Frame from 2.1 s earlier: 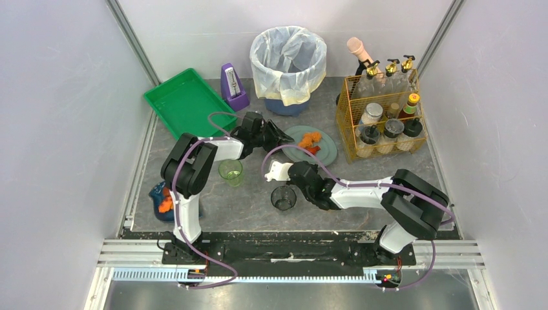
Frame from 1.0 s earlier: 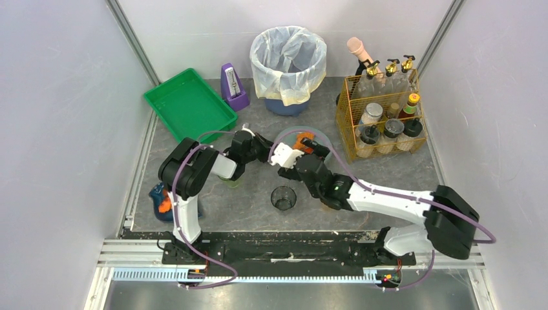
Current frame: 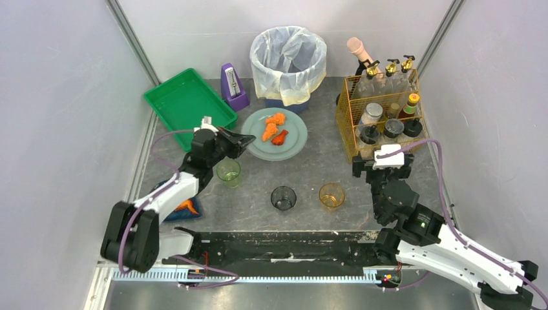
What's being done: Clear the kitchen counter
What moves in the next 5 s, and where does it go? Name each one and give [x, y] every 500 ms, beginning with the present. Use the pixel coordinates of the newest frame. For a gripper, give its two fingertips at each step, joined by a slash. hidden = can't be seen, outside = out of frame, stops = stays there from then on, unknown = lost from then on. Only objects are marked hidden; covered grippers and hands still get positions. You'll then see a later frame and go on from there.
grey-green round plate: [274, 134] [262, 113] [260, 71] [258, 52] [268, 47] [270, 39] [223, 34] [166, 80] [176, 103] [183, 93] [186, 96]
orange fried food pieces: [273, 126] [261, 104] [259, 62] [258, 44] [285, 61] hidden hidden hidden hidden hidden hidden
small red drumstick: [280, 138] [269, 117] [268, 75] [267, 57] [287, 71] hidden hidden hidden hidden hidden hidden
robot's left gripper: [253, 137]/[253, 136] [240, 117]/[240, 116] [238, 76]/[238, 75] [240, 51]/[240, 50] [251, 42]/[251, 42] [260, 35]/[260, 35] [213, 30]/[214, 30] [141, 86]/[141, 86] [161, 110]/[161, 110] [168, 98]/[169, 96] [169, 102]/[173, 93]
robot's right gripper: [359, 151]/[391, 149] [368, 156]/[400, 158] [369, 156]/[401, 157] [367, 157]/[399, 158] [366, 158]/[398, 158] [366, 158]/[397, 158] [365, 158]/[397, 158] [363, 158]/[394, 157] stops

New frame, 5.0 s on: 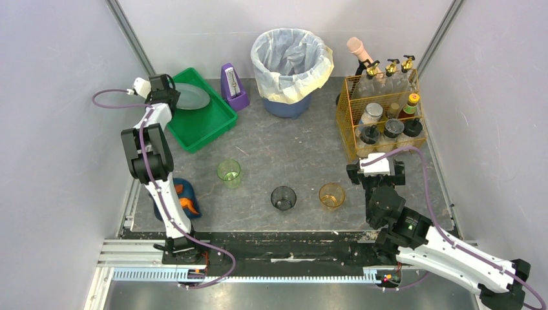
dark blue leaf-shaped dish: [175, 200] [175, 200] [175, 200] [175, 200] [175, 200] [175, 200] [176, 200] [184, 194] [204, 176] stops
orange chicken wing: [184, 205] [184, 205] [184, 205] [184, 205] [184, 205] [184, 205] [185, 204] [193, 199] [213, 181] stops
orange shrimp-like food piece: hidden hidden hidden [167, 204] [167, 204] [167, 204] [169, 203] [178, 195] [199, 176] stops
reddish-brown meat piece: [173, 190] [173, 190] [173, 190] [173, 190] [173, 190] [173, 190] [175, 189] [185, 183] [206, 164] stops
green glass: [230, 172] [230, 172] [230, 172] [230, 172] [230, 172] [230, 172] [230, 172] [233, 171] [245, 169] stops
robot's left gripper: [169, 104]/[174, 94] [164, 109]/[175, 97] [160, 108]/[175, 95] [164, 152]/[178, 138] [177, 186]/[190, 174] [186, 187]/[194, 180] [186, 189]/[191, 185] [203, 180]/[203, 180] [220, 163]/[228, 160] [199, 159]/[211, 150] [187, 192]/[193, 180]

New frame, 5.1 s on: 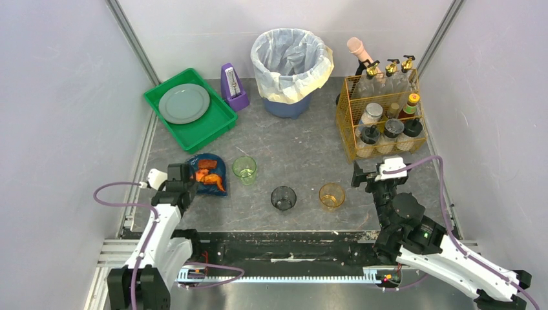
dark blue leaf-shaped dish: [205, 175] [205, 173] [207, 170] [205, 174] [200, 151] [205, 107] [228, 61] [254, 47] [269, 41] [282, 35] [284, 38]
orange chicken wing: [213, 180] [214, 179] [216, 175] [214, 180] [209, 157] [213, 114] [234, 69] [258, 55] [273, 50] [286, 52] [289, 68]
orange shrimp-like food piece: [200, 176] [200, 175] [200, 172] [197, 176] [192, 152] [198, 106] [220, 59] [245, 44] [261, 38] [278, 41] [287, 65]
reddish-brown meat piece: [206, 164] [207, 163] [207, 161] [205, 165] [201, 141] [209, 96] [234, 50] [258, 37] [273, 30] [285, 23] hidden
robot's left gripper: [187, 196]/[193, 185] [192, 189]/[194, 182] [195, 184]/[195, 184] [192, 189]/[192, 189] [182, 167]/[182, 167] [188, 117]/[188, 117] [210, 67]/[210, 67] [238, 52]/[238, 52] [249, 48]/[249, 48] [266, 34]/[266, 34] [262, 37]/[262, 37]

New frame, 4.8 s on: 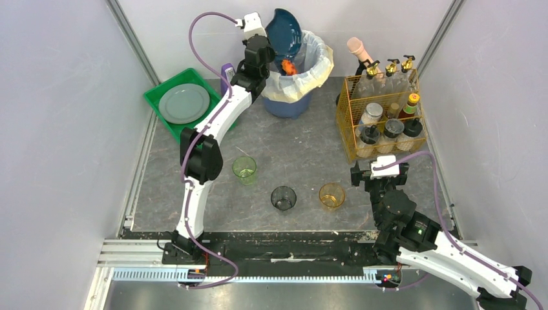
dark blue leaf-shaped dish: [283, 37] [285, 39] [232, 23] [171, 35] [173, 86] [184, 96] [186, 97] [185, 98] [185, 98] hidden [185, 98]
robot's left gripper: [265, 38]/[265, 38] [266, 36]/[266, 36] [234, 15]/[234, 15] [153, 47]/[153, 47] [158, 98]/[158, 98] [173, 105]/[173, 105] [174, 107]/[175, 105] [169, 110]/[174, 96] [173, 100]/[189, 83] [194, 109]/[215, 97] [198, 153]/[220, 147]
robot's right gripper: [356, 160]/[387, 157] [356, 161]/[387, 157] [355, 161]/[386, 157] [354, 161]/[385, 157] [353, 162]/[384, 157] [353, 163]/[383, 158] [352, 163]/[382, 158] [352, 163]/[382, 157] [351, 163]/[381, 158] [333, 166]/[361, 156] [334, 184]/[356, 178]

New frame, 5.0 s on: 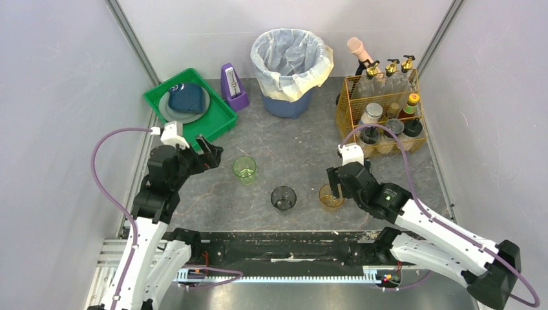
amber glass: [331, 196] [335, 196] [330, 180] [312, 168] [309, 167] [307, 166] [307, 166] [290, 153] [271, 137] hidden hidden
robot's left gripper: [199, 153]/[220, 148] [210, 158]/[230, 156] [235, 152]/[249, 151] [261, 148]/[271, 149] [285, 153]/[292, 154] [298, 160]/[302, 162] [301, 160]/[302, 163] [286, 151]/[294, 153] [229, 122]/[250, 120] [196, 110]/[214, 105] [198, 102]/[214, 98]
robot's right gripper: [334, 184]/[356, 178] [341, 194]/[344, 194] [336, 174]/[338, 174] [318, 160]/[319, 160] [311, 156]/[312, 155] [308, 156]/[308, 155] [309, 155]/[309, 154] [313, 162]/[321, 152] [317, 161]/[333, 154] [320, 163]/[338, 158] [321, 163]/[340, 158]

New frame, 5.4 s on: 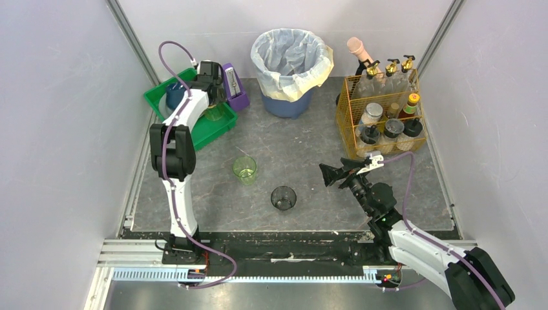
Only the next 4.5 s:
dark grey glass: [283, 198] [283, 198] [283, 198] [283, 198] [283, 198] [283, 198] [283, 198] [288, 197] [296, 180] [296, 175]
robot's left gripper: [203, 104]/[219, 100] [206, 111]/[222, 107] [209, 112]/[224, 108] [208, 113]/[227, 108] [208, 101]/[231, 95] [206, 142]/[230, 139] [207, 167]/[229, 166] [209, 165]/[229, 165] [235, 159]/[249, 158] [271, 161]/[279, 164]
robot's right gripper: [320, 163]/[340, 158] [320, 163]/[340, 158] [320, 163]/[340, 158] [320, 164]/[340, 158] [308, 166]/[326, 159] [288, 181]/[304, 169] [290, 196]/[301, 187] [293, 190]/[293, 190] [304, 174]/[305, 174] [304, 164]/[304, 163]

